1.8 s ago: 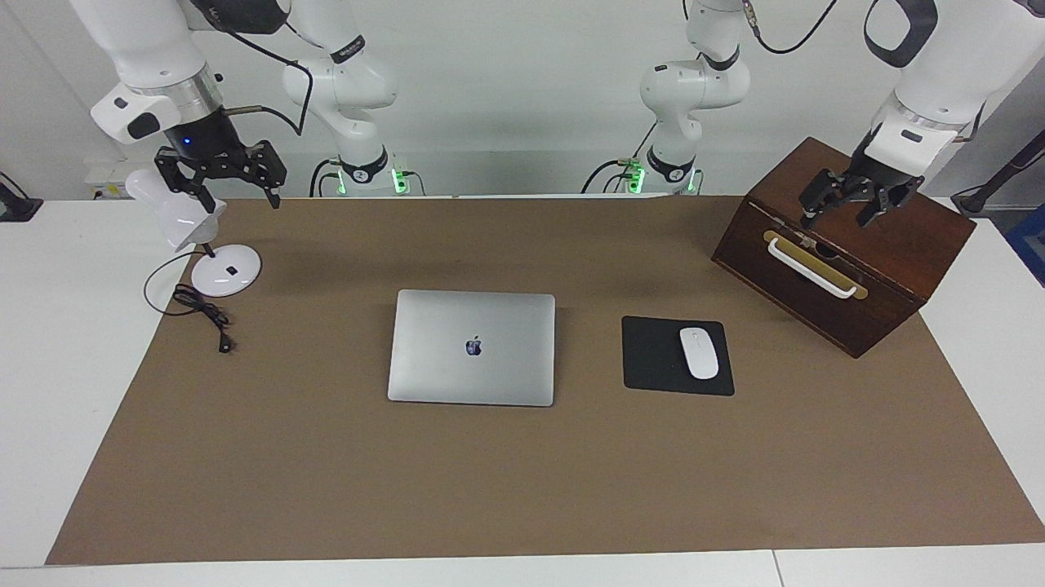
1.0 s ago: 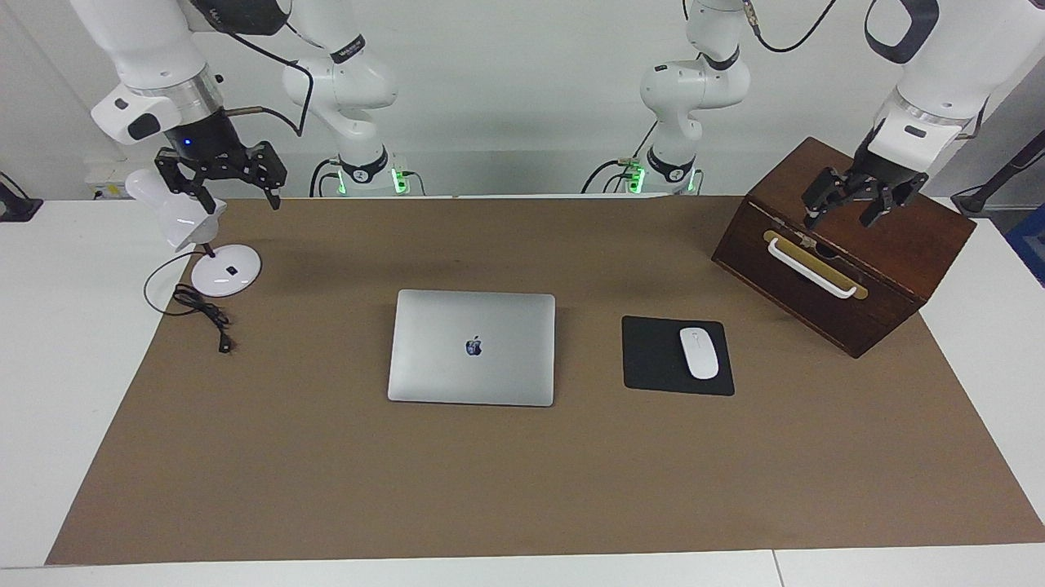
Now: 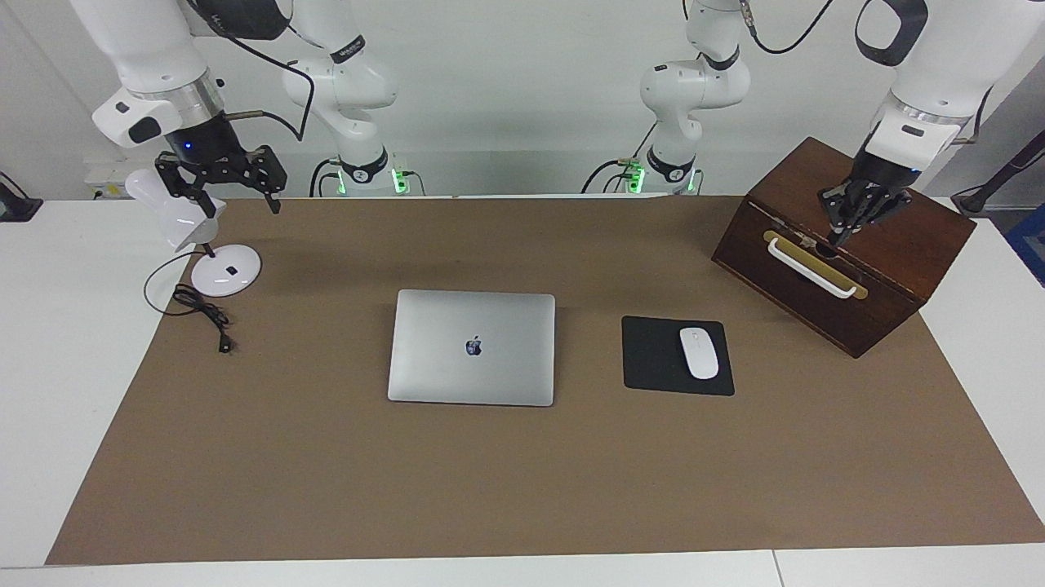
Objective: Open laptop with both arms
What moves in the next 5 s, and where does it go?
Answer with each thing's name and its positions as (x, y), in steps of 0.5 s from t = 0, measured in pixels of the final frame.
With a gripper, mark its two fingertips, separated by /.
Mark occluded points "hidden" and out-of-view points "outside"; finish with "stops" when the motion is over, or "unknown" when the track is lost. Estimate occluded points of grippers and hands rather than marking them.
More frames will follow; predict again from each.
robot's left gripper: (841, 239)/(842, 239) (822, 252)/(823, 252) (769, 272)/(769, 272) (721, 274)/(722, 274) (664, 275)/(665, 275) (629, 280)/(630, 281) (598, 293)/(599, 293) (577, 293)/(577, 293) (565, 302)/(565, 302) (554, 315)/(554, 315) (544, 321)/(545, 321)
robot's right gripper: (214, 213)/(274, 210) (216, 220)/(275, 217) (195, 252)/(258, 249) (261, 311)/(317, 305) (348, 327)/(397, 322) (419, 315)/(461, 309) (454, 296)/(491, 289) (467, 283)/(502, 275) (473, 277)/(506, 269) stops

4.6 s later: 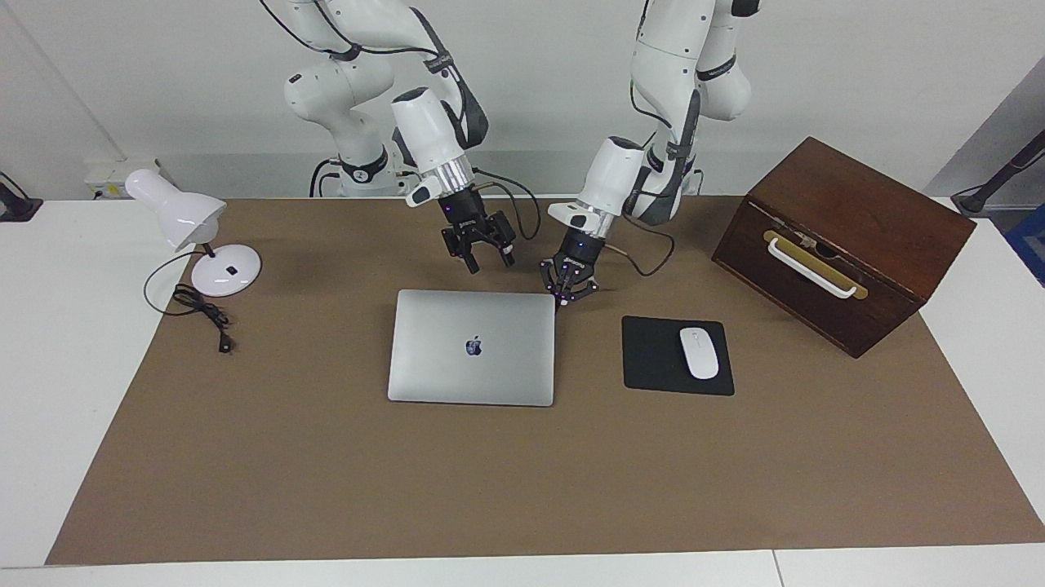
robot's right gripper: (477, 273)/(509, 267) (477, 276)/(509, 272) (467, 284)/(500, 281) (467, 286)/(499, 282) (468, 286)/(501, 283) (465, 295)/(499, 292) (473, 290)/(508, 287) (472, 290)/(506, 288) (463, 299)/(498, 299) (468, 300)/(503, 300) (472, 301)/(509, 302)

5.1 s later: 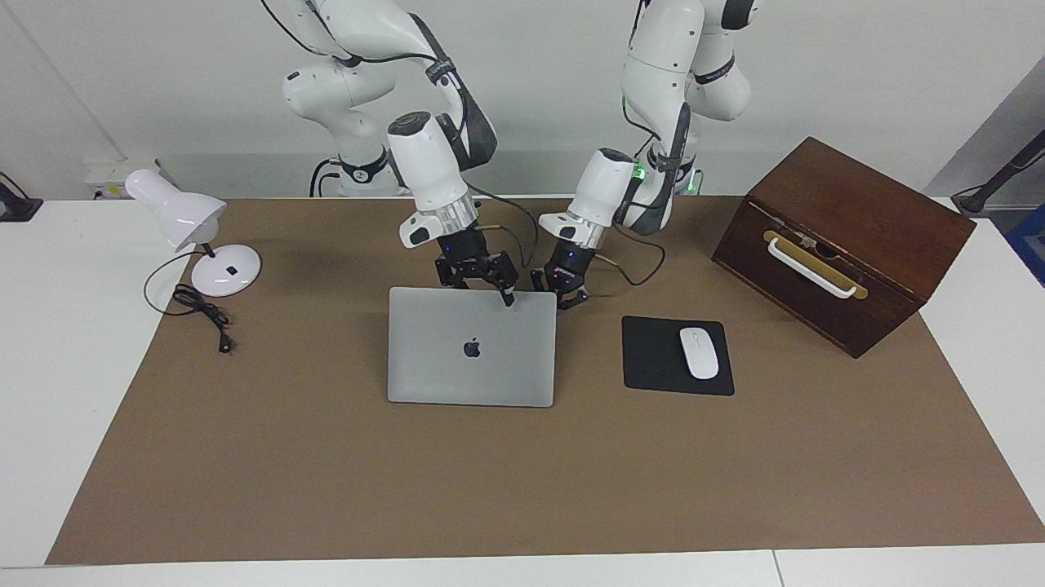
robot's right gripper: (472, 302)/(509, 304) (469, 309)/(508, 310) (469, 308)/(511, 310) (447, 318)/(492, 320) (430, 321)/(478, 323) (419, 326)/(469, 325) (406, 336)/(458, 334) (391, 343)/(444, 341) (386, 344)/(440, 341) (370, 344)/(423, 340) (337, 317)/(391, 311)

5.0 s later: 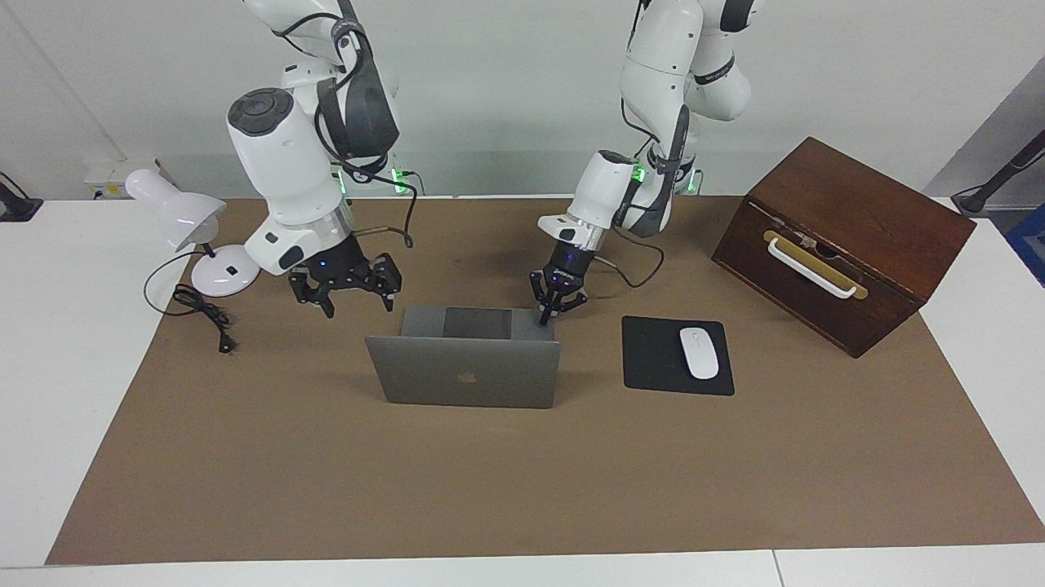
robot's left gripper: (542, 327)/(543, 327) (543, 329)/(543, 329) (546, 334)/(547, 334) (547, 332)/(547, 332) (561, 313)/(562, 313) (594, 298)/(594, 298) (675, 262)/(675, 262) (719, 239)/(739, 241) (778, 217)/(829, 218) (827, 197)/(877, 194) (819, 210)/(868, 207)
robot's right gripper: (338, 318)/(392, 312) (270, 286)/(326, 279) (189, 250)/(249, 245) (214, 231)/(276, 228) (209, 225)/(272, 222) (210, 227)/(272, 224) (212, 231)/(274, 228) stops

